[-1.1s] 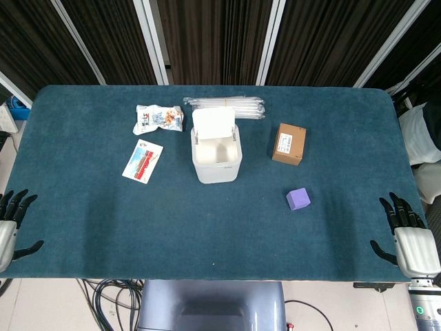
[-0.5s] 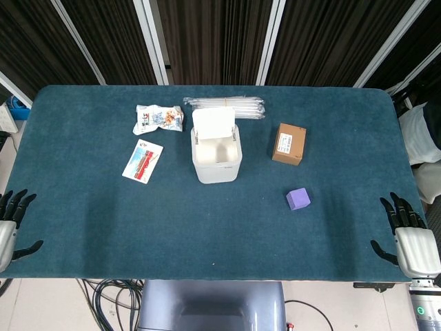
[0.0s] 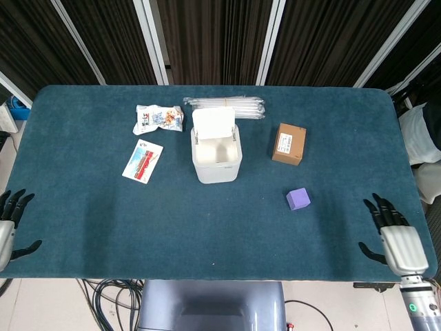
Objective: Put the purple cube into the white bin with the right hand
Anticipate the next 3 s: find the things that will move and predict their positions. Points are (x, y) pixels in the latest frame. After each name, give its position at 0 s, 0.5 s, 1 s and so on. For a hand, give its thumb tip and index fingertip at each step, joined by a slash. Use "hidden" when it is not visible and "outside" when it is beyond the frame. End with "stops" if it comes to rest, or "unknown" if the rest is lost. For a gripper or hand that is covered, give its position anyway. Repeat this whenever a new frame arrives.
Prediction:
purple cube: (298, 199) (298, 199) (298, 197) (295, 175) (258, 147) (220, 149) (218, 163)
left robot hand: (41, 241)/(34, 194) (39, 241)/(31, 194) (37, 240)/(28, 193) (37, 240)/(28, 194) (36, 240)/(26, 194) (32, 239)/(22, 192) (31, 239)/(20, 192)
right robot hand: (360, 243)/(365, 200) (314, 226)/(303, 190) (294, 207)/(286, 186) (284, 176)/(290, 163) (245, 149)/(250, 136) (208, 152)/(208, 128) (211, 168)/(203, 125)

